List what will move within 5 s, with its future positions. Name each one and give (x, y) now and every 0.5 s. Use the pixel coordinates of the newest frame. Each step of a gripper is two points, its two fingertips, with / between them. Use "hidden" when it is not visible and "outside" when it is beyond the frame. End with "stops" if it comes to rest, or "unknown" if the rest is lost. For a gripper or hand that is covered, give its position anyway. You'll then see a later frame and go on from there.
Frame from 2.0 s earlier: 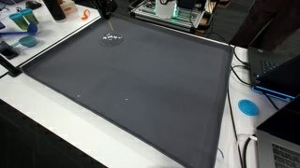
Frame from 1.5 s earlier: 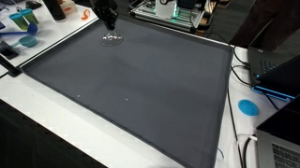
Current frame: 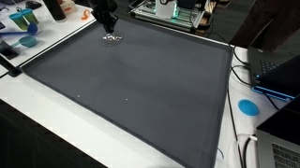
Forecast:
thin wooden stick: (111, 34) (111, 33) (112, 30) (113, 29) (112, 32) (112, 37) (111, 41) (109, 42) (108, 42) stops
gripper: (109, 31)/(112, 32) (109, 31)/(111, 31) (107, 25)/(110, 26) (108, 23)/(111, 24) (110, 26)/(112, 28) (109, 32)/(111, 34) (109, 37)/(112, 39) (108, 38)/(110, 40) (107, 37)/(109, 39) stops

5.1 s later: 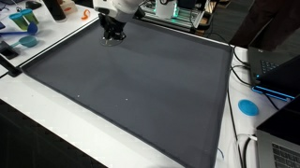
thin wooden stick: (106, 41) (106, 38) (107, 35) (109, 32) (110, 28) (109, 23) (108, 22) (107, 25) (107, 27) (108, 29) (109, 31)
gripper: (106, 36)/(108, 38) (106, 34)/(108, 36) (105, 30)/(107, 31) (105, 28)/(108, 28) (104, 24)/(107, 24) (102, 17)/(105, 17) (101, 16)/(103, 15) (101, 21)/(103, 20) (101, 24)/(103, 22) (102, 26)/(104, 24) (104, 28)/(106, 27)

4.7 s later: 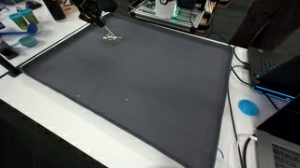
thin wooden stick: (108, 30) (109, 31) (110, 32) (106, 29) (103, 26) (99, 23) (100, 19) (100, 14) (100, 13) (100, 15) (100, 23)
gripper: (103, 27)/(105, 26) (105, 29)/(106, 27) (105, 29)/(107, 27) (103, 28)/(105, 27) (97, 24)/(98, 23) (93, 17)/(96, 17) (94, 10)/(96, 10) (94, 6)/(97, 7) (94, 5)/(97, 5) (95, 7)/(97, 7) (94, 17)/(97, 17)

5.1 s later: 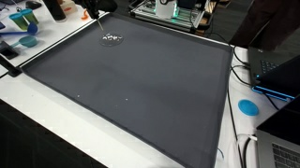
thin wooden stick: (100, 24) (101, 28) (103, 30) (103, 32) (103, 32) (103, 33) (102, 31) (99, 27) (100, 25) (101, 28) (101, 31)
gripper: (94, 18)/(97, 18) (96, 22)/(98, 23) (99, 26)/(101, 26) (98, 28)/(100, 28) (98, 28)/(100, 29) (98, 28)/(100, 29) (97, 27)/(99, 28) (94, 21)/(96, 21) (94, 19)/(96, 20) (97, 21)/(99, 23) (98, 25)/(101, 27)

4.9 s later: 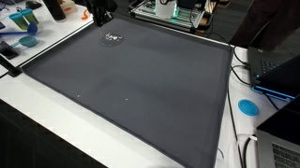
thin wooden stick: (101, 30) (102, 33) (103, 35) (104, 35) (105, 35) (103, 35) (102, 35) (102, 35) (102, 34) (101, 31) (99, 28)
gripper: (97, 24)/(100, 26) (101, 27)/(103, 29) (102, 29)/(104, 31) (104, 29)/(106, 32) (104, 30)/(107, 32) (103, 29)/(105, 32) (100, 29)/(103, 31) (100, 29)/(102, 31) (100, 28)/(102, 30) (97, 24)/(99, 25) (93, 22)/(95, 22)

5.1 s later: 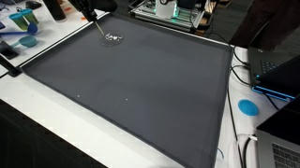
thin wooden stick: (99, 27) (99, 25) (96, 25) (95, 28) (97, 33) (97, 33) (98, 33) (101, 32) (103, 31) (105, 31) (106, 30)
gripper: (93, 21)/(95, 21) (91, 18)/(93, 17) (90, 18)/(91, 17) (89, 24)/(91, 23) (92, 29)/(93, 28) (92, 30)/(93, 28) (94, 30)/(95, 28) (96, 29)/(97, 28) (98, 29)/(100, 27) stops

